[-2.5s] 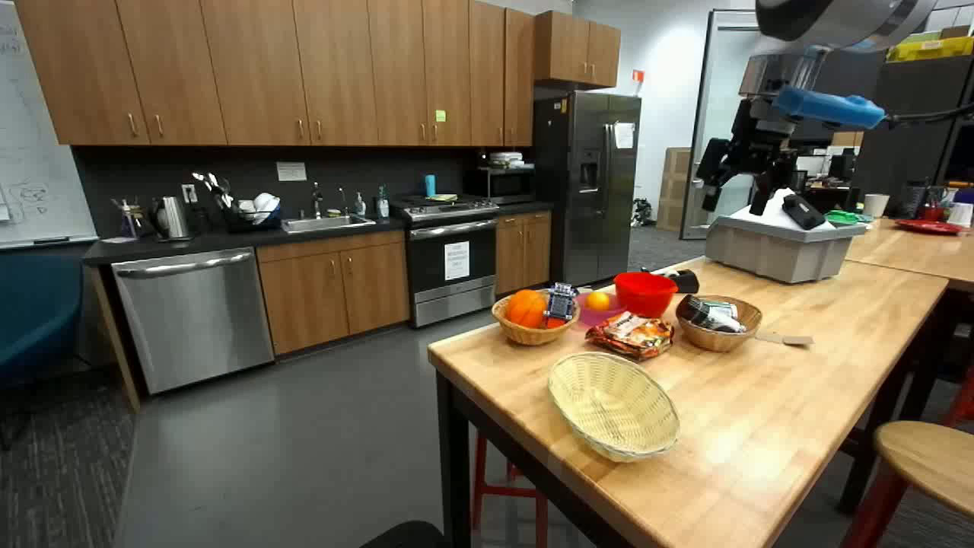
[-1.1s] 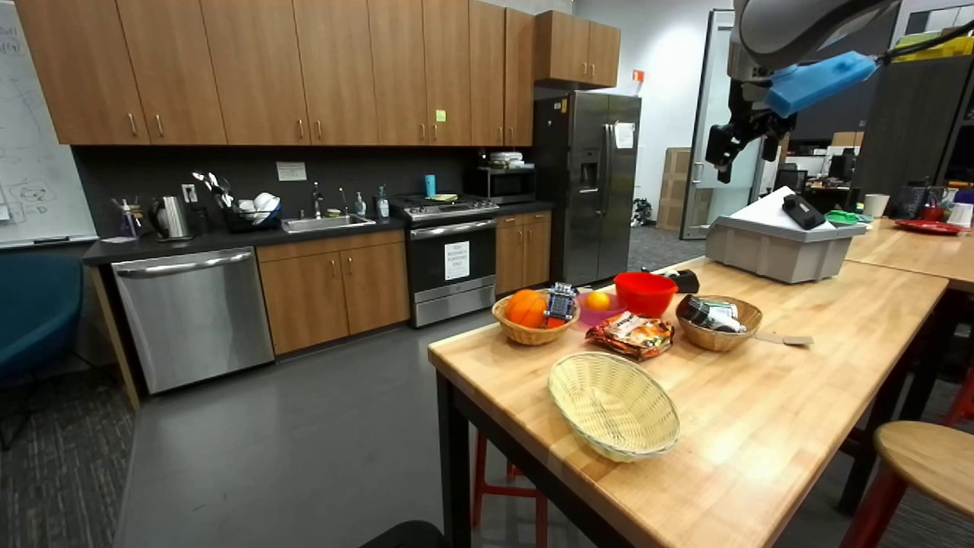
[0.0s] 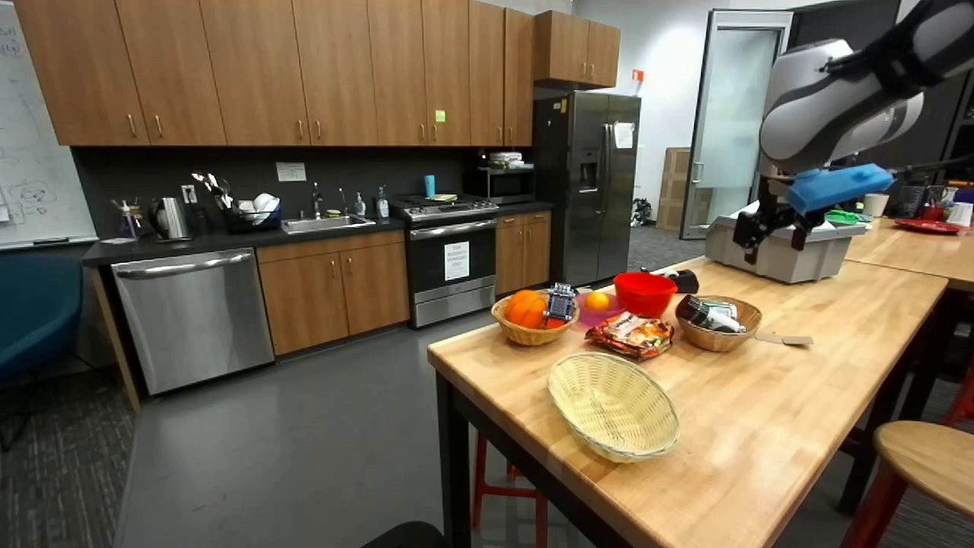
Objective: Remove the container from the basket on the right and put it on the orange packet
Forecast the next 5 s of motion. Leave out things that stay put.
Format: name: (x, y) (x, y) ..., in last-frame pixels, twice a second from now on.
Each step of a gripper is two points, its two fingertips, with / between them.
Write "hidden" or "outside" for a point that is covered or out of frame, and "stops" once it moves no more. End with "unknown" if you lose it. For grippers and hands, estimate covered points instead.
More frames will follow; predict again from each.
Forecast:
gripper: (794, 249)/(751, 262) (769, 273)/(727, 286) (717, 255)/(675, 268) (749, 252)/(706, 268) (744, 266)/(701, 280) (741, 269)/(697, 281) (700, 285)/(659, 287) (705, 273)/(666, 275) (738, 278)/(697, 284) (744, 295)/(702, 302) (731, 306)/(691, 310)

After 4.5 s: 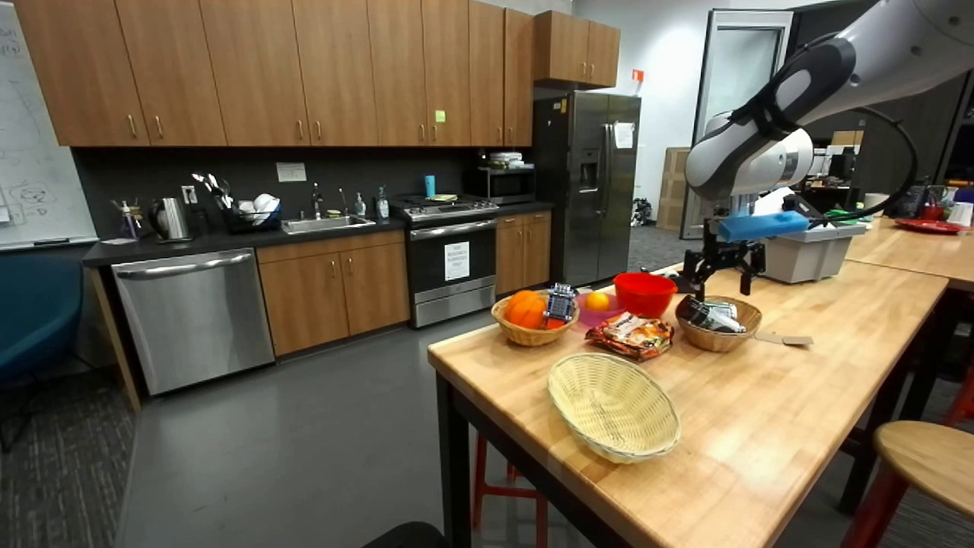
gripper: (743, 295)/(702, 302) (731, 307)/(691, 311) (732, 309)/(693, 314) (723, 314)/(689, 320) (722, 316)/(695, 321) (717, 317)/(702, 320) (723, 318)/(700, 322) (724, 302)/(691, 306) (701, 292)/(671, 296) stops

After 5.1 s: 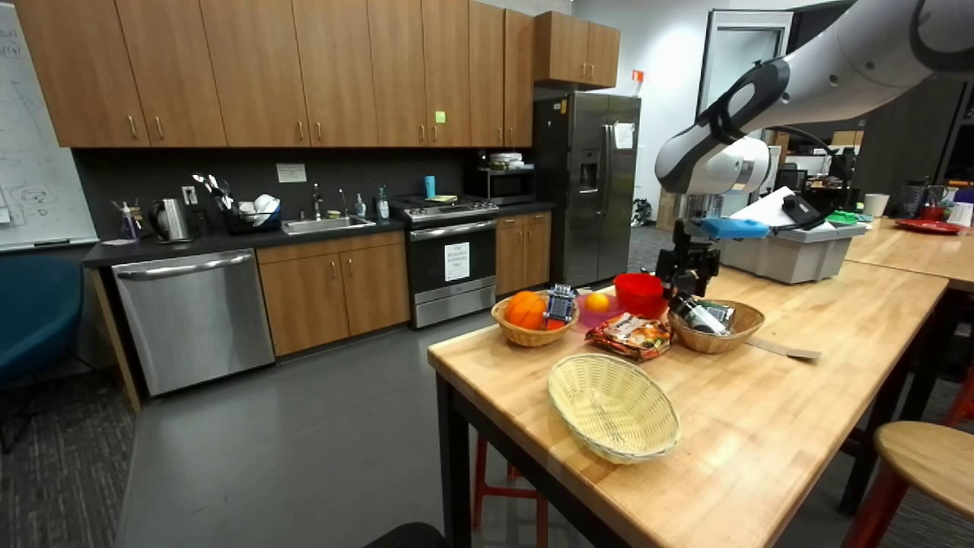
spice jar with black cap and white label: (699, 314) (699, 314) (699, 314) (690, 304) (681, 294) (670, 280) (664, 270) (677, 282) (689, 308) (675, 317) (662, 300)
gripper: (699, 297)/(669, 300) (698, 294)/(667, 297) (702, 294)/(669, 297) (705, 303)/(672, 305) (704, 320)/(683, 322) (670, 281)/(654, 282) (656, 264)/(640, 265) (678, 279)/(661, 280) (692, 313)/(675, 314) (678, 325)/(663, 328) (659, 299)/(645, 304)

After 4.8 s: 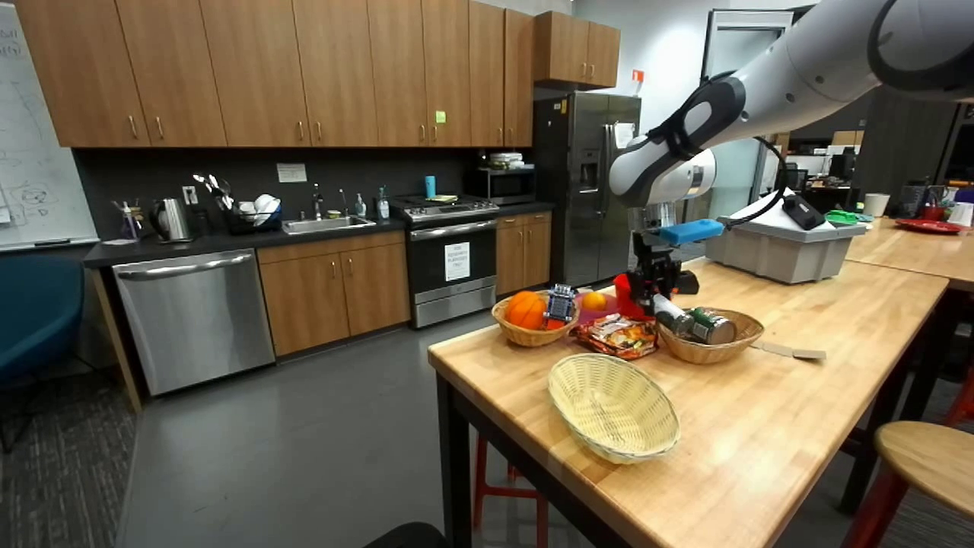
spice jar with black cap and white label: (665, 311) (656, 285) (650, 300) (651, 314) (642, 309) (641, 307) (649, 322) (633, 304) (626, 268) (626, 296) (637, 277)
gripper: (666, 312)/(652, 317) (657, 284)/(643, 290) (651, 301)/(637, 307) (651, 318)/(638, 324) (642, 312)/(629, 319) (639, 302)/(627, 308) (652, 327)/(641, 336) (634, 308)/(623, 317) (623, 268)/(611, 277) (621, 296)/(610, 306) (659, 315)/(646, 324)

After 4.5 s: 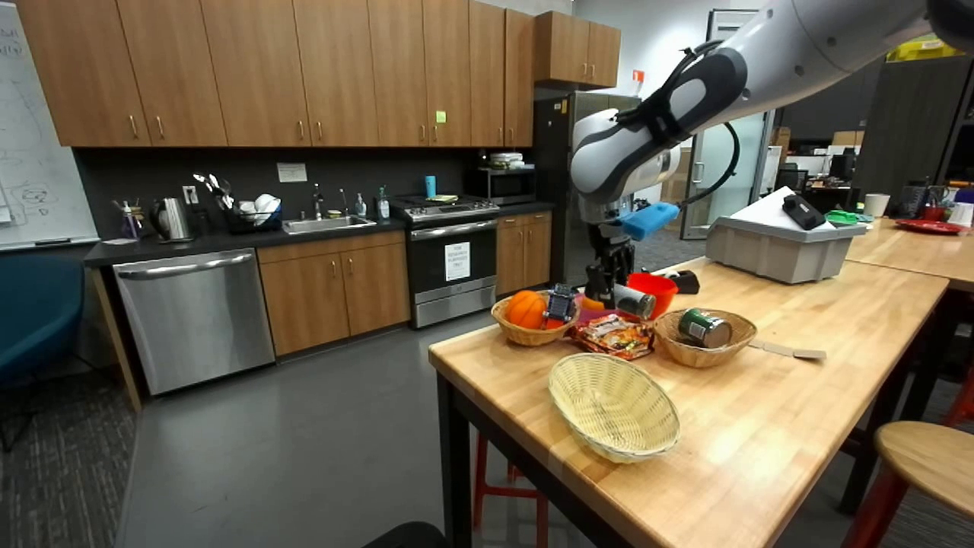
spice jar with black cap and white label: (626, 298) (637, 275) (649, 252) (661, 230) (664, 235) (641, 297) (628, 324) (621, 338) stops
gripper: (622, 299)/(611, 308) (662, 316)/(648, 324) (664, 301)/(648, 306) (658, 226)/(642, 232) (662, 235)/(647, 242) (638, 297)/(625, 305) (625, 325)/(614, 335) (619, 339)/(610, 351) (628, 327)/(614, 342) (623, 300)/(601, 316) (608, 251)/(583, 264)

